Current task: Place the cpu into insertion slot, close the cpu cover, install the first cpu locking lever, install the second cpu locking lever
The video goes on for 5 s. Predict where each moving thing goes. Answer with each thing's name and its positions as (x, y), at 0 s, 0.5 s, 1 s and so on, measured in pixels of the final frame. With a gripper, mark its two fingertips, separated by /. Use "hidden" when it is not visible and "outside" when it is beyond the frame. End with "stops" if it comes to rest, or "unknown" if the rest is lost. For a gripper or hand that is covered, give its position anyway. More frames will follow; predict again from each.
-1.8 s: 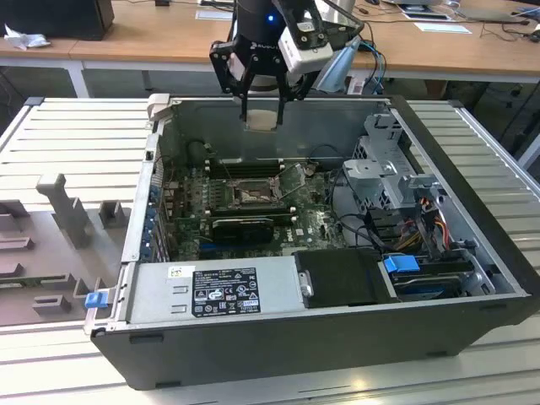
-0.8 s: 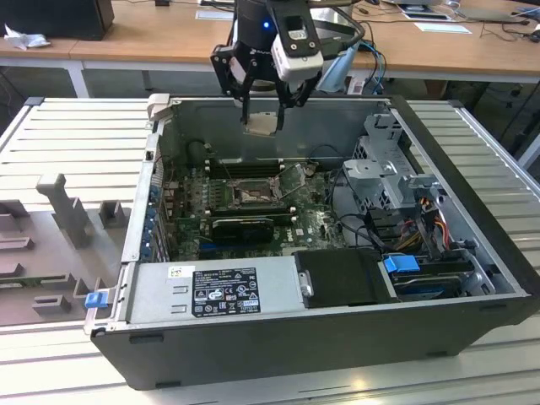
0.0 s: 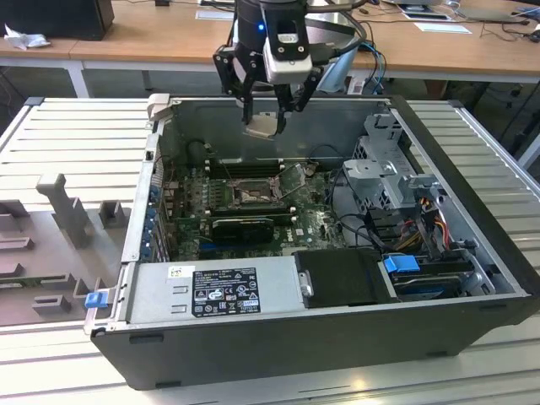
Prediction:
gripper: (278, 130)/(250, 123) (279, 132)/(252, 123) (279, 134)/(255, 123) (279, 135)/(256, 123) (279, 136)/(258, 123) (279, 138)/(260, 124) (279, 139)/(260, 124) (278, 140)/(260, 125) (274, 142)/(258, 126) (272, 144)/(259, 127) (271, 147)/(261, 129)

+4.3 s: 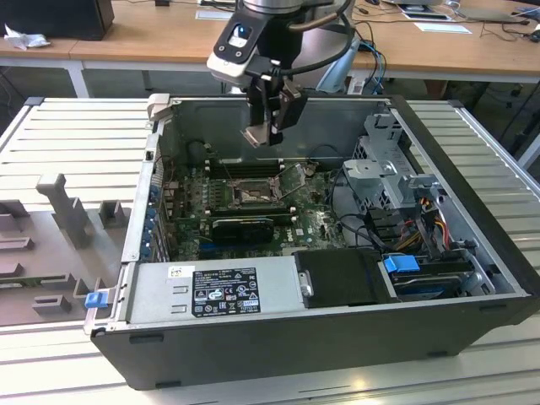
silver CPU chip: (262, 133) (262, 135) (262, 138) (263, 141) (263, 144) (264, 147) (264, 152) (263, 160) (262, 165) (261, 167) (260, 169)
gripper: (273, 144)/(258, 127) (272, 146)/(260, 128) (271, 147)/(262, 130) (270, 149)/(264, 131) (268, 152)/(266, 133) (268, 158)/(266, 139) (267, 164)/(266, 146) (267, 171)/(264, 153) (266, 175)/(263, 157) (265, 178)/(263, 160) (264, 180)/(262, 162)

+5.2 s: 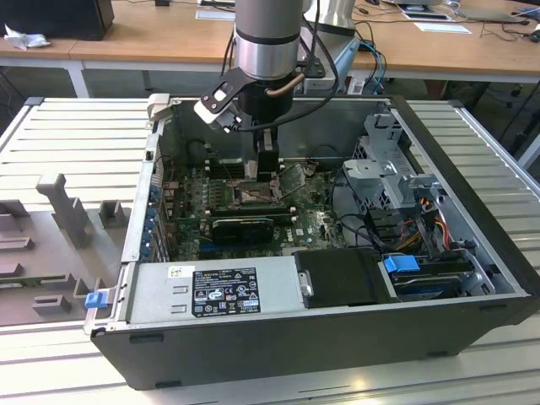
silver CPU chip: (260, 170) (259, 173) (259, 176) (259, 178) (258, 180) (258, 182) (257, 184) (256, 186) stops
gripper: (264, 181)/(261, 163) (263, 184)/(261, 166) (262, 187)/(260, 169) (262, 189)/(260, 171) (261, 192)/(259, 174) (260, 194)/(258, 176) (260, 196)/(258, 178) (259, 199)/(257, 181) stops

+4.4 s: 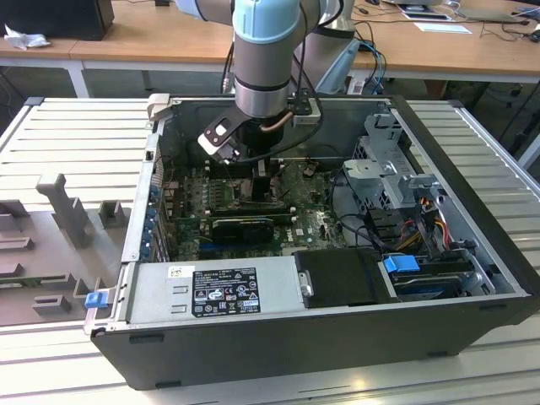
gripper: (258, 200)/(256, 183) (258, 201)/(255, 184) (258, 201)/(255, 184) (258, 202)/(256, 185) (258, 202)/(256, 185) (258, 203)/(256, 183) (258, 195)/(256, 182) (257, 188)/(257, 186) (257, 185)/(257, 184) (257, 183)/(257, 183) (265, 183)/(265, 183)

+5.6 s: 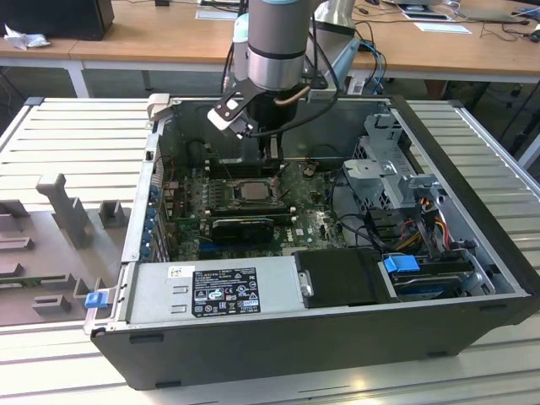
metal CPU socket cover: (290, 181) (290, 181) (290, 181) (290, 181) (290, 181) (290, 181) (290, 181) (290, 181) (284, 179) (278, 177) (274, 176)
gripper: (266, 175)/(266, 175) (267, 161)/(267, 161) (277, 161)/(277, 161) (286, 163)/(286, 162) (292, 165)/(292, 165) (305, 166)/(305, 166) (309, 169)/(309, 169) (308, 171)/(308, 171) (302, 172)/(302, 171) (298, 172)/(298, 172) (287, 172)/(287, 172)

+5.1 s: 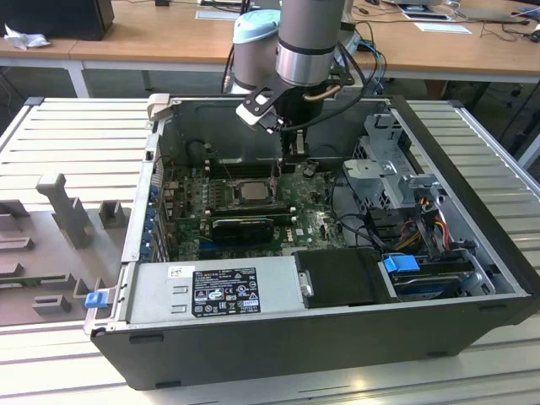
metal CPU socket cover: (274, 176) (258, 188) stops
gripper: (286, 172)/(286, 172) (279, 174)/(279, 174) (270, 178)/(270, 178) (263, 180)/(263, 180) (259, 180)/(259, 180) (255, 180)/(255, 180) (255, 179)/(255, 179) (255, 179)/(255, 179) (255, 178)/(255, 177) (256, 162)/(256, 162) (256, 157)/(256, 157)

